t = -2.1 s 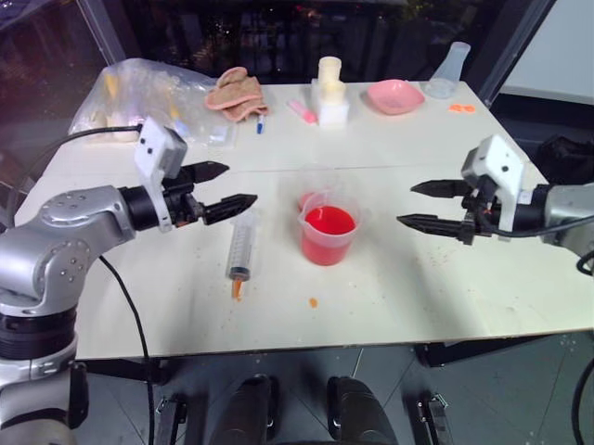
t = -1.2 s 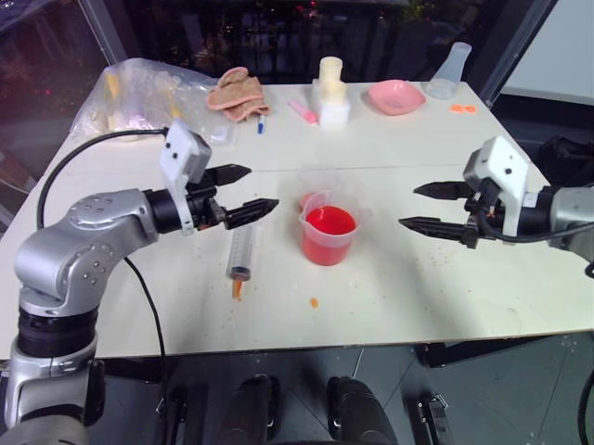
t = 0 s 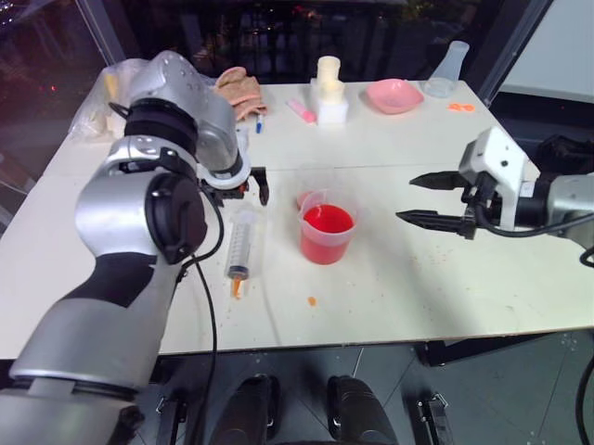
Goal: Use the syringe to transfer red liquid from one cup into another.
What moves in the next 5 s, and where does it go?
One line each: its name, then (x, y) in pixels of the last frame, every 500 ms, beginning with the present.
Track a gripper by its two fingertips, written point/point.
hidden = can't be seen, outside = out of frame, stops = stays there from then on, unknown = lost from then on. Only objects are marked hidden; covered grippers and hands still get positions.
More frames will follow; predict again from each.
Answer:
clear syringe with orange tip: (241, 247) (241, 247) (241, 247) (272, 195) (311, 131) (349, 67) (353, 152) (350, 176) (350, 179) (349, 179) (345, 178)
left gripper: (210, 200)/(265, 205) (210, 219)/(259, 221) (219, 234)/(265, 235) (258, 182)/(293, 185) (303, 116)/(330, 121) (347, 49)/(368, 56) (353, 135)/(372, 154) (352, 158)/(371, 179) (351, 161)/(369, 182) (349, 162)/(367, 182) (344, 162)/(363, 180)
right gripper: (408, 182)/(395, 214) (407, 182)/(394, 214) (407, 186)/(394, 218) (415, 181)/(399, 212) (425, 175)/(405, 204) (435, 169)/(412, 196) (434, 136)/(409, 159) (406, 120)/(381, 141) (381, 123)/(359, 141) (373, 126)/(354, 139) (366, 126)/(350, 134)

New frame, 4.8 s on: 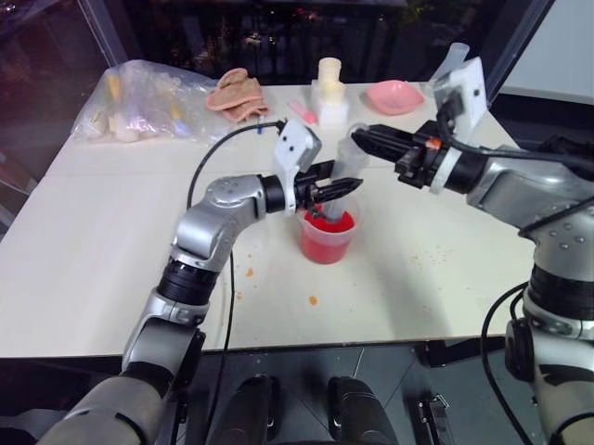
clear syringe with orange tip: (345, 178) (345, 178) (344, 177) (343, 175) (343, 168) (339, 93) (318, 105) (323, 124) (322, 128) stops
left gripper: (345, 161)/(364, 180) (343, 164)/(362, 181) (341, 166)/(360, 183) (341, 167)/(359, 185) (341, 155)/(362, 172) (335, 88)/(361, 99) (311, 97)/(338, 108) (314, 118)/(340, 129) (313, 123)/(340, 133) stops
right gripper: (368, 127)/(351, 135) (364, 125)/(348, 133) (363, 121)/(347, 129) (364, 119)/(348, 126) (368, 106)/(348, 120) (420, 67)/(404, 72) (381, 79)/(360, 87) (358, 70)/(333, 77) (357, 69)/(331, 73) (348, 75)/(322, 80) (345, 76)/(319, 82)

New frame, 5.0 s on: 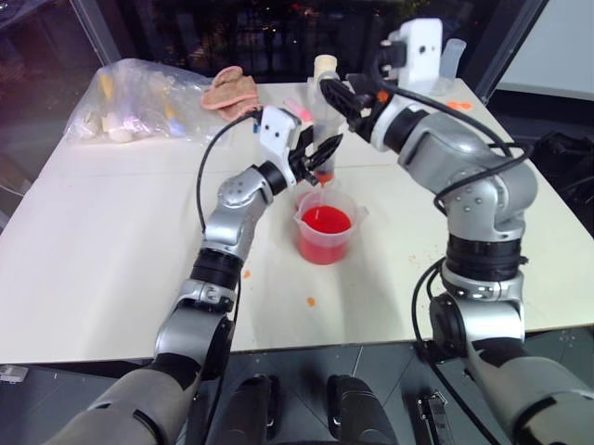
clear syringe with orange tip: (325, 130) (320, 130) (316, 130) (316, 133) (313, 131) (307, 109) (302, 87) (275, 77) (228, 181) (232, 223) (232, 224)
left gripper: (316, 123)/(343, 134) (311, 123)/(338, 134) (308, 125)/(334, 135) (308, 126)/(334, 136) (304, 121)/(330, 132) (299, 98)/(326, 106) (294, 75)/(321, 80) (262, 62)/(289, 63) (218, 174)/(240, 174) (220, 208)/(248, 209) (210, 179)/(263, 183)
right gripper: (345, 76)/(319, 82) (339, 75)/(318, 80) (336, 76)/(316, 80) (334, 84)/(316, 89) (336, 92)/(317, 98) (362, 101)/(339, 109) (387, 110)/(362, 120) (402, 135)/(376, 146) (408, 144)/(382, 156) (408, 147)/(383, 159) (408, 149)/(383, 161)

